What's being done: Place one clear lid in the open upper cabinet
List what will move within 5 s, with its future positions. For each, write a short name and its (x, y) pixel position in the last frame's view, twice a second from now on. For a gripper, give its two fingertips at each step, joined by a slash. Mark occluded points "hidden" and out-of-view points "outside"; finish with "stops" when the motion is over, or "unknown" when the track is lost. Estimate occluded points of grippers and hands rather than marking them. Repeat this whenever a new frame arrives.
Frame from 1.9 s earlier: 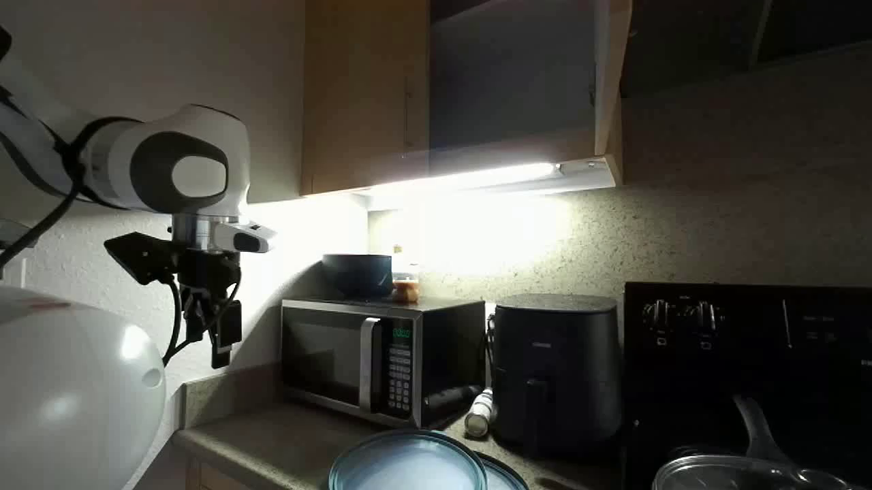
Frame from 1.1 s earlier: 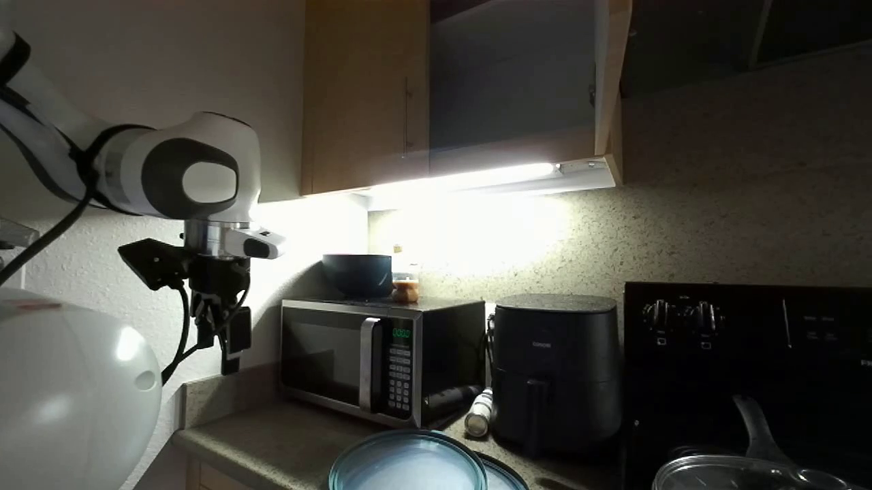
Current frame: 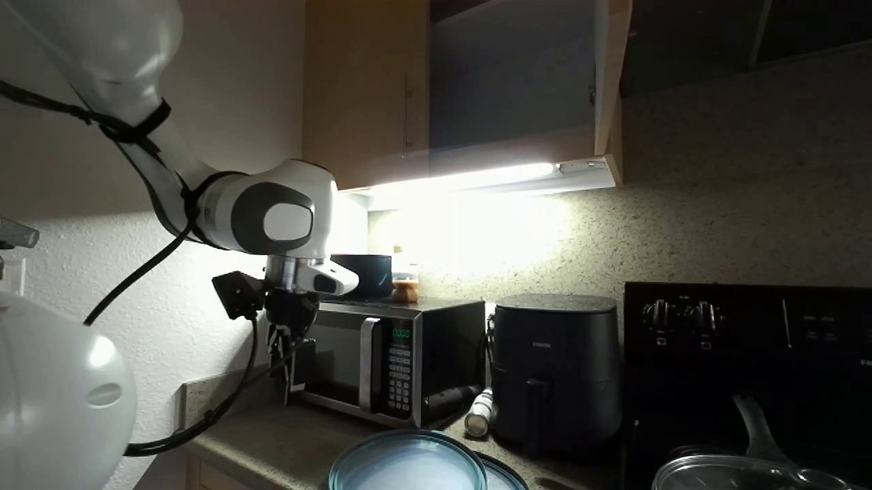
gripper: (292, 403)/(276, 377) (326, 412)/(307, 390) (336, 424)/(317, 401) (349, 428)/(327, 407) (368, 431)/(345, 415) (369, 426)/(344, 412) (367, 440)/(343, 427) (376, 462)/(352, 449) (381, 466)/(358, 455) (378, 463)/(366, 457) (379, 451)/(374, 449)

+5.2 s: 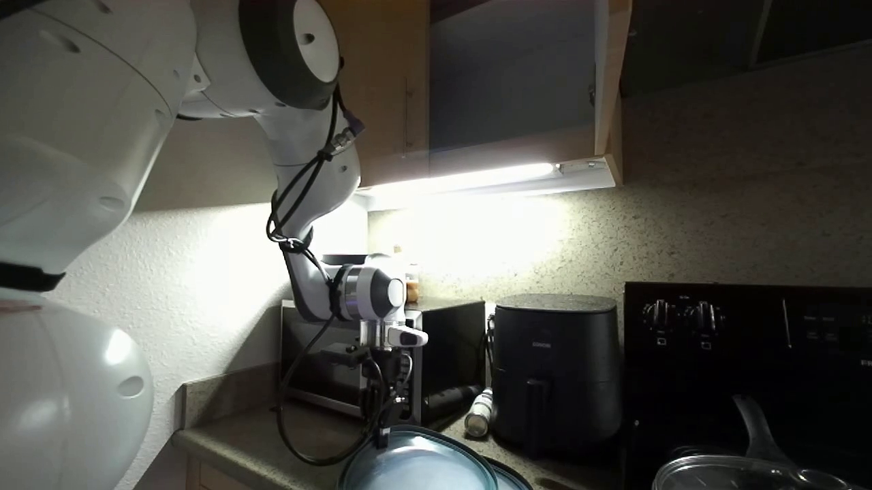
clear round lid with dark teal rim: (417, 479) (421, 475) (409, 444) (393, 419) (402, 364) (432, 269) (449, 226) (458, 191) (465, 145) (475, 134) (497, 53)
gripper: (381, 447)/(378, 445) (389, 431)/(387, 429) (385, 393)/(383, 391) (364, 353)/(363, 350) (375, 338)/(374, 336) (392, 232)/(390, 231) (404, 187)/(402, 187) (402, 177)/(399, 176) (418, 111)/(415, 111) (429, 111)/(426, 111) (449, 32)/(446, 33)

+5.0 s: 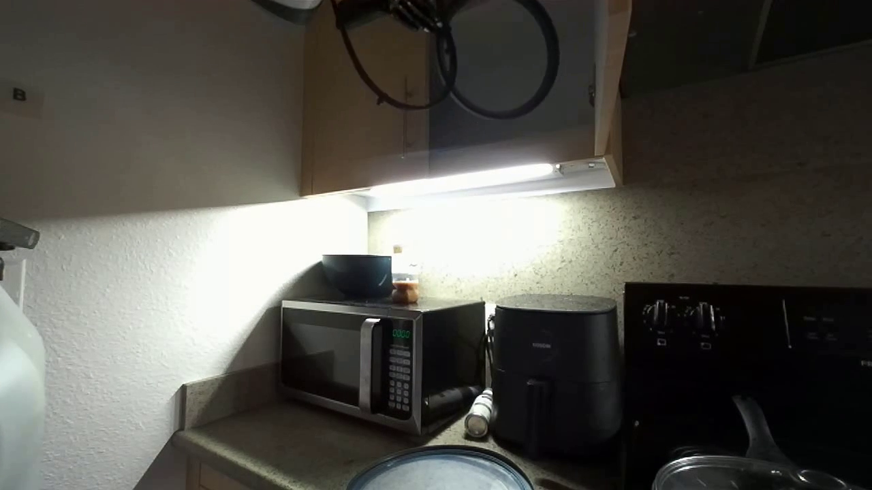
clear round lid with dark teal rim: (497, 53) (511, 20) (508, 27) (501, 48) (495, 68) (498, 75) (501, 82) (506, 87) (516, 87) (516, 88) (514, 97)
gripper: (449, 32)/(446, 33) (468, 9)/(464, 10) (466, 15)/(462, 15) (457, 39)/(454, 38) (461, 48)/(458, 47) (468, 56)/(455, 52) (479, 51)/(453, 40) (490, 46)/(464, 34) (492, 45)/(480, 38) (488, 41)/(488, 41) (479, 71)/(479, 71)

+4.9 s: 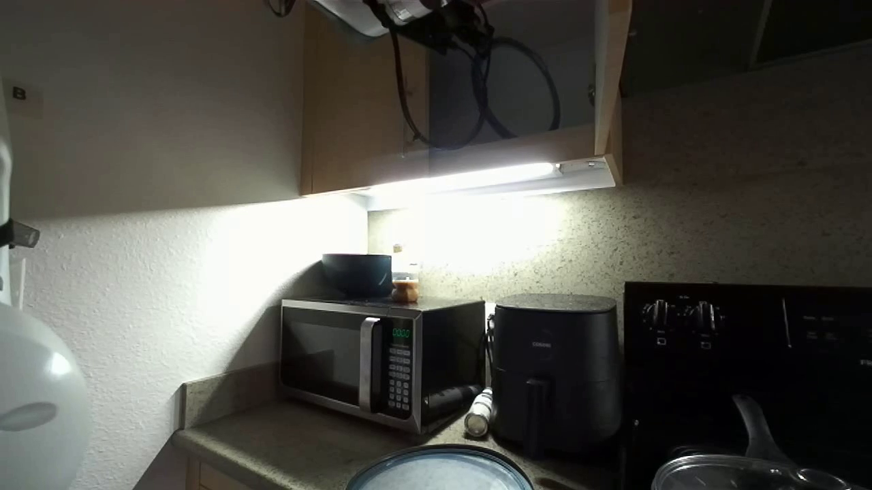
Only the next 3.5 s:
clear round lid with dark teal rim: (516, 93) (509, 110) (512, 118) (518, 120) (529, 128) (525, 133) (520, 137) (518, 140)
gripper: (485, 56)/(485, 56) (470, 101)/(470, 101) (470, 117)/(469, 116) (479, 122)/(478, 122) (499, 136)/(498, 135) (499, 111)/(484, 113) (478, 39)/(448, 47) (478, 28)/(447, 38)

